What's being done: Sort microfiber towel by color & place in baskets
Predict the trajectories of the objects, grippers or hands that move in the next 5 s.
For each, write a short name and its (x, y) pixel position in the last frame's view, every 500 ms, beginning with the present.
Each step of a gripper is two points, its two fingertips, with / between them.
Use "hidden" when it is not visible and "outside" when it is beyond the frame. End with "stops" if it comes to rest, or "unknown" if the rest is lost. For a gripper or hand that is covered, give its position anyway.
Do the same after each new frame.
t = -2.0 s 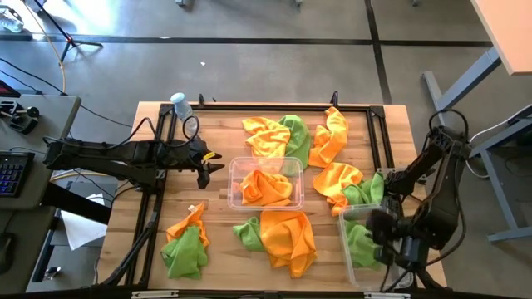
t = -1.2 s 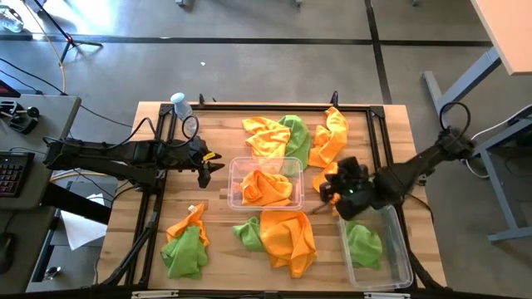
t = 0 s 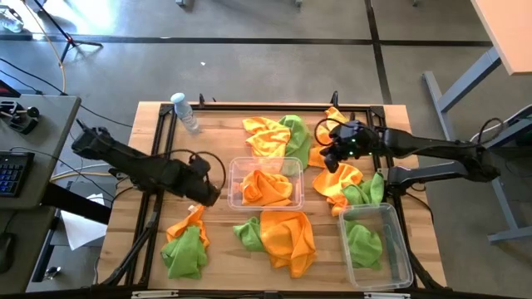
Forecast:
orange microfiber towel: (189, 228) (189, 228) (189, 228) (187, 222) (204, 206) (216, 188) (224, 164) (244, 143) (267, 154) (266, 165) (265, 178)
green microfiber towel: (185, 254) (185, 254) (185, 254) (185, 253) (191, 243) (194, 234) stops
robot's left gripper: (199, 183)/(207, 188) (188, 206)/(196, 211) (188, 218)/(196, 221) (190, 217)/(190, 217) (197, 194)/(197, 194) (210, 176)/(210, 176) (224, 144)/(224, 144) (244, 123)/(244, 123) (255, 132)/(255, 132) (263, 148)/(263, 148) (264, 173)/(264, 173)

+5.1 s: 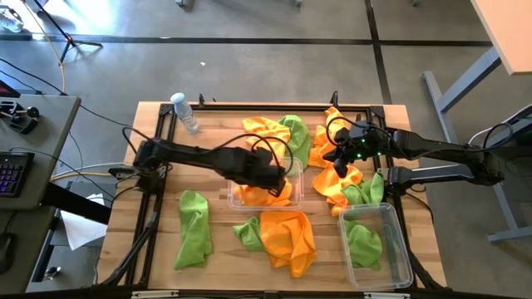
green microfiber towel: (295, 143) (295, 143) (295, 143) (295, 143) (295, 143) (295, 143) (295, 143) (295, 143) (297, 142) (305, 118) (319, 120)
orange microfiber towel: (267, 140) (267, 140) (267, 140) (267, 140) (267, 140) (267, 140) (267, 140) (267, 140) (269, 140) (276, 138) (280, 136)
robot's left gripper: (264, 176)/(264, 176) (272, 184)/(274, 185) (269, 181)/(276, 186) (267, 169)/(273, 175) (263, 165)/(265, 168) (232, 149)/(232, 149) (220, 143)/(220, 143) (215, 141)/(215, 141) (215, 143)/(215, 143) (217, 144)/(217, 144) (223, 156)/(223, 156)
robot's right gripper: (323, 158)/(323, 158) (323, 158)/(323, 158) (323, 158)/(323, 158) (323, 154)/(323, 154) (316, 144)/(317, 144) (300, 127)/(302, 126) (296, 129)/(303, 127) (297, 139)/(306, 137) (300, 142)/(300, 142) (307, 118)/(307, 118) (327, 122)/(327, 122)

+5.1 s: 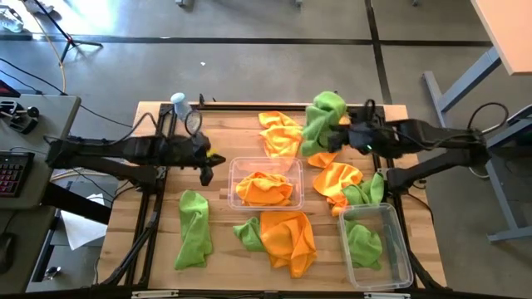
green microfiber towel: (322, 122) (339, 168) (359, 213) (369, 239) (366, 239) (367, 244) stops
robot's left gripper: (226, 160)/(226, 160) (242, 178)/(242, 178) (256, 194)/(256, 194) (257, 195)/(257, 195) (257, 196)/(257, 196) (257, 197)/(257, 197) (257, 197)/(257, 197) (257, 197)/(257, 197) (258, 191)/(258, 191) (241, 163)/(241, 163) (226, 162)/(226, 162)
robot's right gripper: (332, 127)/(332, 127) (350, 166)/(350, 166) (382, 217)/(382, 217) (387, 245)/(387, 245) (374, 241)/(374, 241) (367, 251)/(367, 251) (366, 255)/(366, 251) (368, 255)/(368, 245) (352, 227)/(352, 225) (331, 185)/(331, 185) (314, 164)/(314, 164)

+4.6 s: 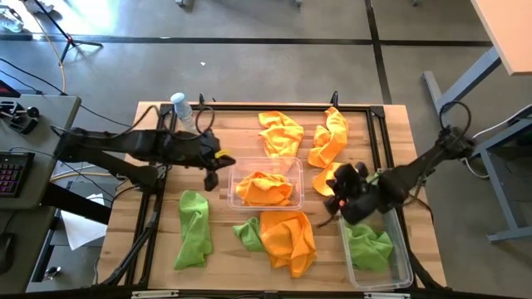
green microfiber towel: (194, 232) (194, 232) (194, 232) (194, 232) (194, 231) (194, 230) (195, 228) (195, 227) (206, 203) (224, 176) (251, 172)
robot's left gripper: (235, 162)/(235, 162) (226, 163)/(226, 163) (216, 182)/(216, 182) (201, 221)/(201, 221) (192, 230)/(198, 233) (190, 237)/(198, 241) (202, 245)/(202, 245) (192, 222)/(192, 222) (199, 190)/(199, 190) (225, 169)/(225, 169) (261, 162)/(261, 162)
robot's right gripper: (326, 181)/(326, 181) (315, 161)/(315, 161) (314, 160)/(314, 160) (313, 164)/(313, 164) (313, 163)/(313, 163) (313, 162)/(313, 162) (313, 162)/(313, 162) (313, 162)/(313, 162) (308, 156)/(308, 156) (292, 161)/(292, 160) (267, 168)/(267, 156)

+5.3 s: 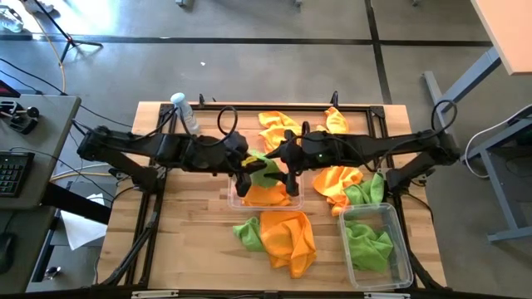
green microfiber towel: (260, 170) (257, 175) (294, 174) (332, 188) (358, 209) (366, 237) (368, 240) (369, 243) stops
robot's left gripper: (267, 162)/(267, 162) (268, 162)/(268, 163) (265, 161)/(267, 169) (258, 159)/(260, 166) (247, 161)/(249, 168) (243, 162)/(245, 168) (243, 167)/(245, 173) (246, 167)/(248, 172) (247, 167)/(248, 172) (246, 169)/(248, 175) (248, 175)/(249, 181)
robot's right gripper: (264, 177)/(264, 160) (264, 171)/(264, 169) (292, 167)/(293, 166) (341, 181)/(341, 181) (377, 217)/(377, 217) (369, 234)/(369, 234) (364, 249)/(364, 249) (362, 258)/(362, 254) (369, 254)/(369, 243) (367, 242)/(368, 235) (343, 224)/(343, 224)

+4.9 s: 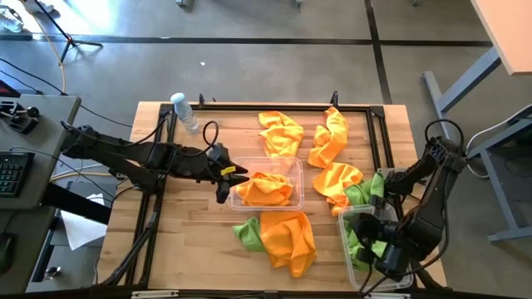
orange microfiber towel: (288, 240) (288, 240) (288, 240) (288, 240) (288, 240) (288, 240) (287, 240) (290, 235) (288, 208) (282, 183) (273, 181)
robot's left gripper: (248, 173)/(249, 179) (247, 183)/(247, 187) (242, 185)/(242, 190) (240, 183)/(240, 188) (237, 183)/(237, 188) (234, 183)/(234, 188) (234, 184)/(234, 188) (234, 183)/(234, 188) (225, 181)/(226, 185) (213, 174)/(213, 178) (212, 174)/(212, 178)
robot's right gripper: (349, 224)/(349, 224) (318, 222)/(318, 222) (292, 215)/(292, 215) (299, 233)/(299, 232) (298, 241)/(298, 237) (291, 239)/(296, 230) (295, 240)/(296, 238) (303, 229)/(303, 229) (309, 194)/(309, 194) (275, 159)/(275, 159) (279, 166)/(279, 166)

